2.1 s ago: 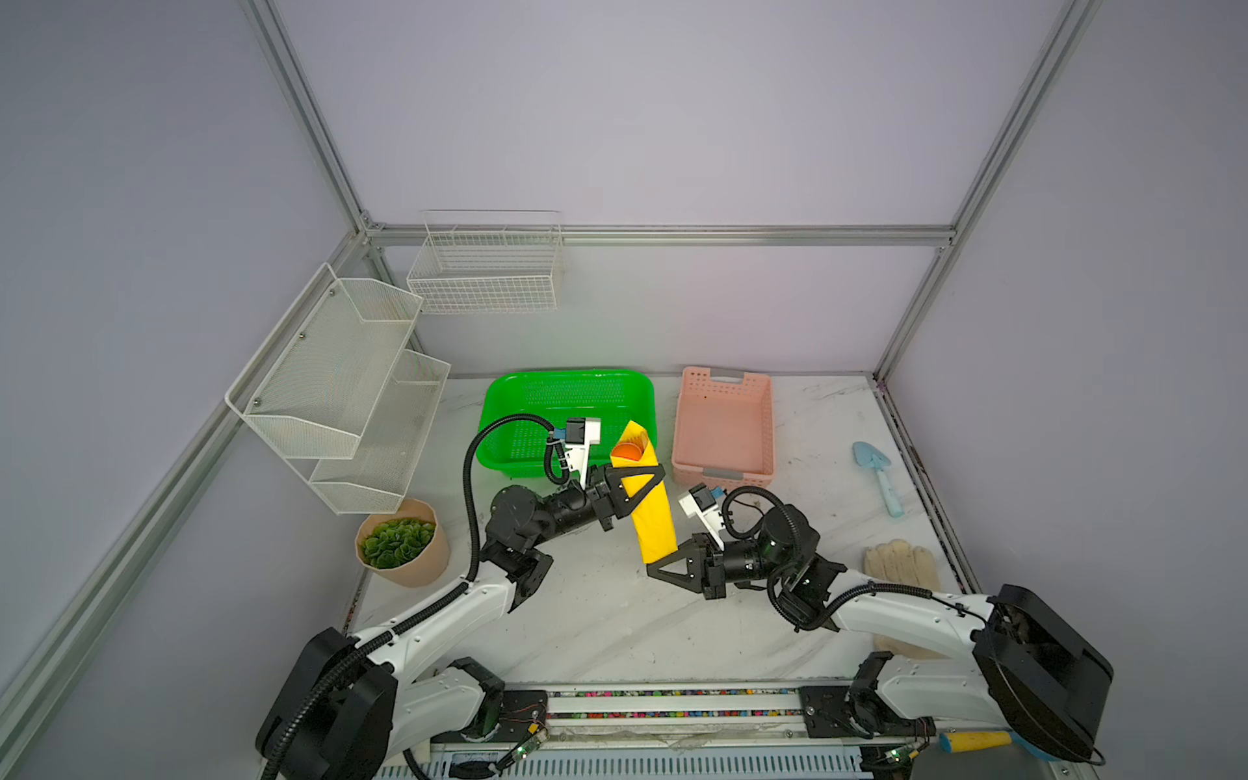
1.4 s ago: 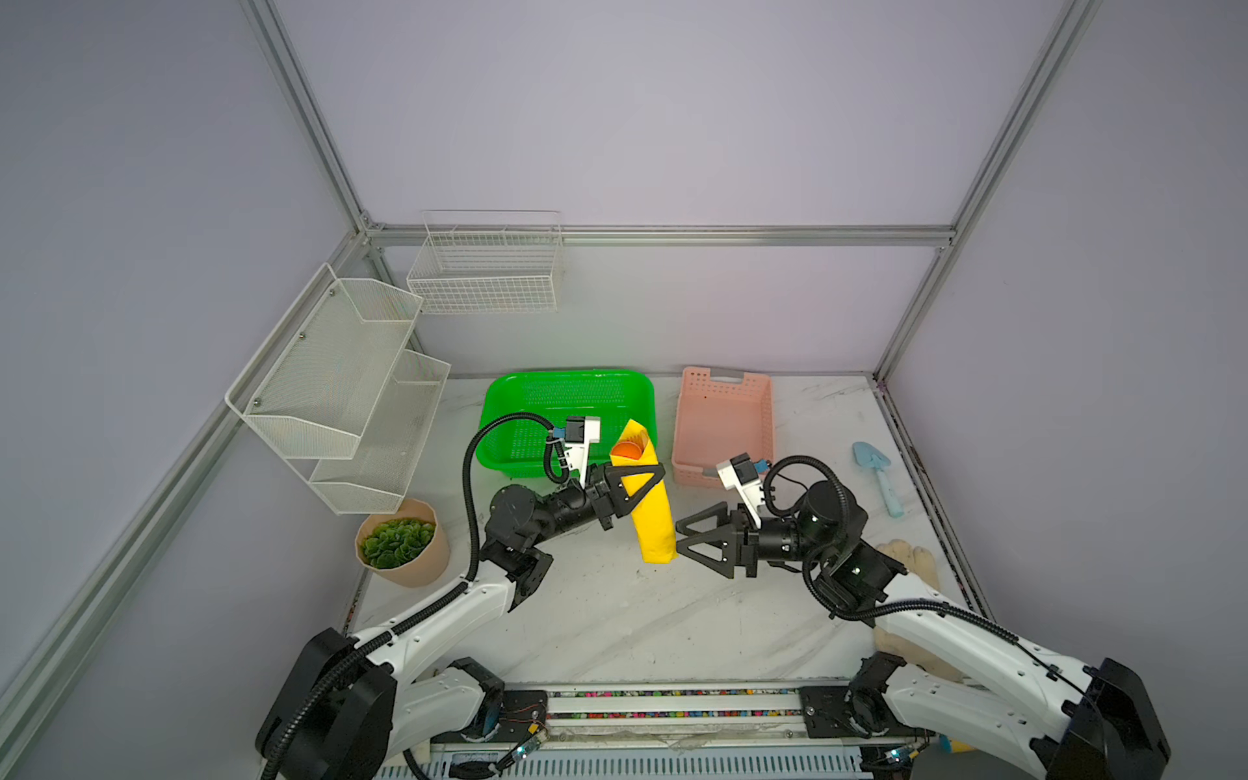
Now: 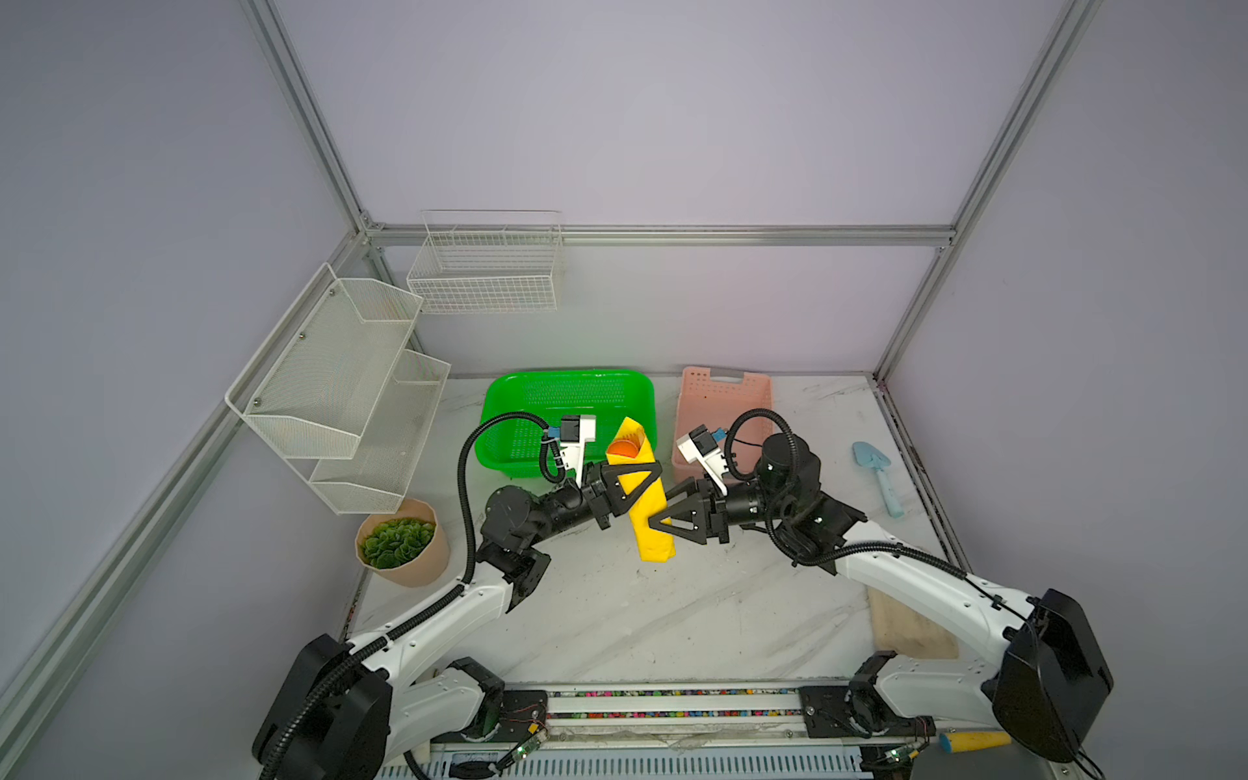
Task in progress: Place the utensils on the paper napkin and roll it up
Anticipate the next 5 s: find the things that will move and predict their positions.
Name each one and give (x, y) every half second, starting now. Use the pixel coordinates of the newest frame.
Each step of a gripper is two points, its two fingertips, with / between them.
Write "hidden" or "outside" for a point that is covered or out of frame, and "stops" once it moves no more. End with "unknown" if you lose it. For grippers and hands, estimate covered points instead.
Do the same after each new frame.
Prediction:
yellow napkin roll with utensils: (642, 491) (642, 489) (640, 484) (640, 484) (640, 484) (636, 480) (625, 454) (609, 403) (606, 409) (612, 416) (619, 424)
robot's left gripper: (659, 466)/(660, 468) (659, 464)/(660, 466) (658, 462)/(662, 471) (653, 465)/(655, 469) (651, 466)/(652, 467) (651, 467)/(652, 469) (637, 439)/(638, 440) (619, 382)/(621, 382) (613, 388)/(614, 387) (617, 408)/(618, 407) (631, 416)/(632, 415)
robot's right gripper: (650, 522)/(649, 509) (646, 517)/(646, 514) (645, 512)/(644, 510) (645, 510)/(645, 507) (645, 510)/(645, 507) (647, 510)/(645, 496) (685, 465)/(696, 452) (689, 459)/(706, 452) stops

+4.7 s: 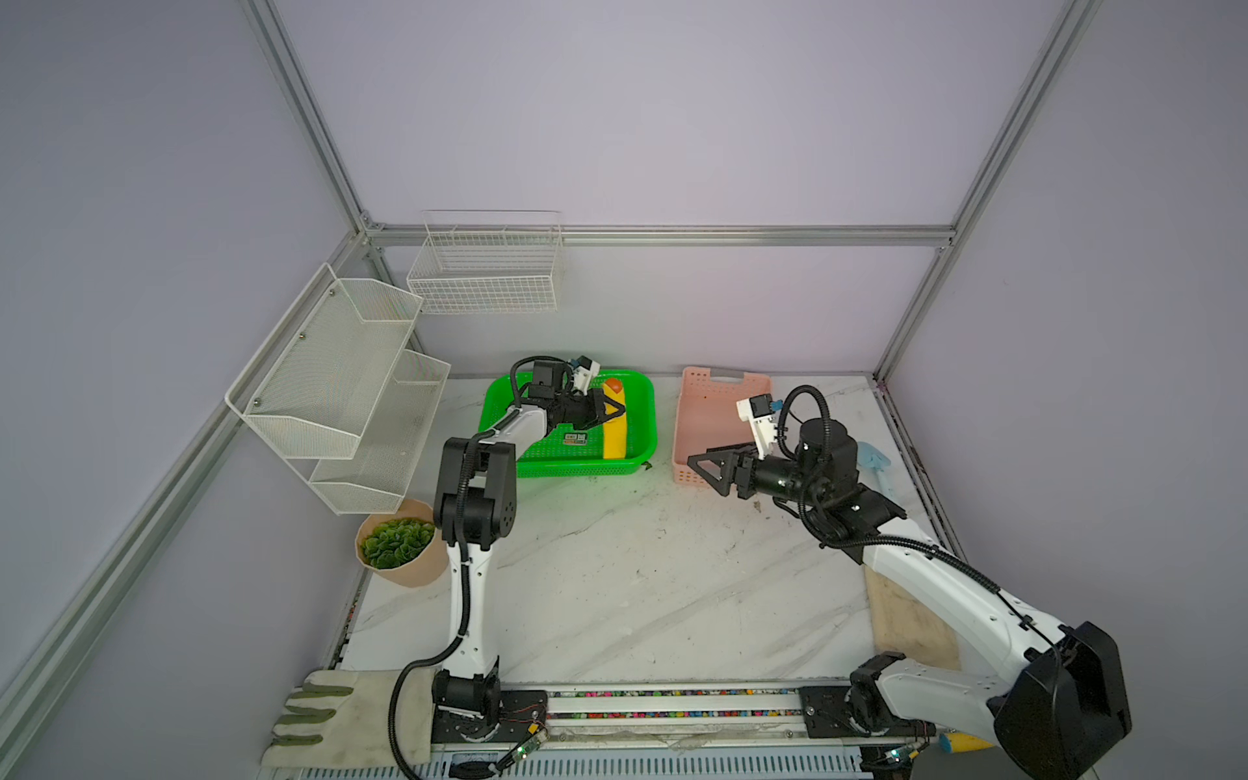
robot's left gripper: (623, 409)/(625, 408) (630, 422)/(632, 421) (629, 426)/(633, 424) (626, 428)/(637, 422) (618, 424)/(642, 417) (601, 422)/(633, 416) (580, 374)/(618, 371) (519, 395)/(571, 396) (483, 487)/(538, 485) (466, 513)/(520, 507) (467, 511)/(519, 502)
robot's right gripper: (690, 459)/(707, 453) (692, 458)/(709, 451) (692, 457)/(709, 451) (693, 457)/(709, 451) (692, 457)/(709, 451) (693, 457)/(709, 451) (696, 441)/(725, 435) (734, 419)/(777, 423) (804, 449)/(854, 461) (814, 490)/(867, 503) (817, 477)/(868, 494)

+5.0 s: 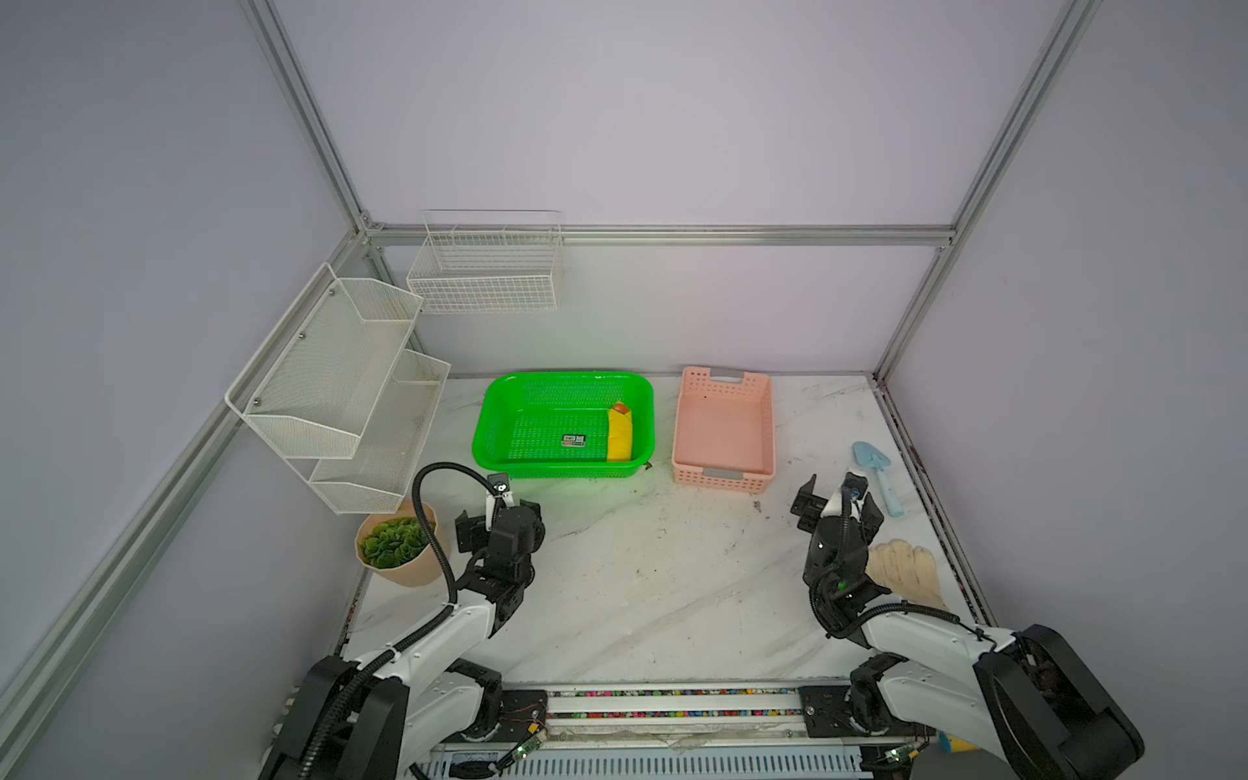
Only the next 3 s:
robot's left gripper: (467, 511)/(519, 502) (457, 494)/(509, 482) (458, 492)/(509, 479) (472, 491)/(523, 485) stops
robot's right gripper: (817, 477)/(868, 494) (823, 469)/(874, 489) (820, 474)/(869, 492) (795, 479)/(844, 487) (804, 458)/(851, 468) (809, 441)/(856, 454) (809, 442)/(855, 455)

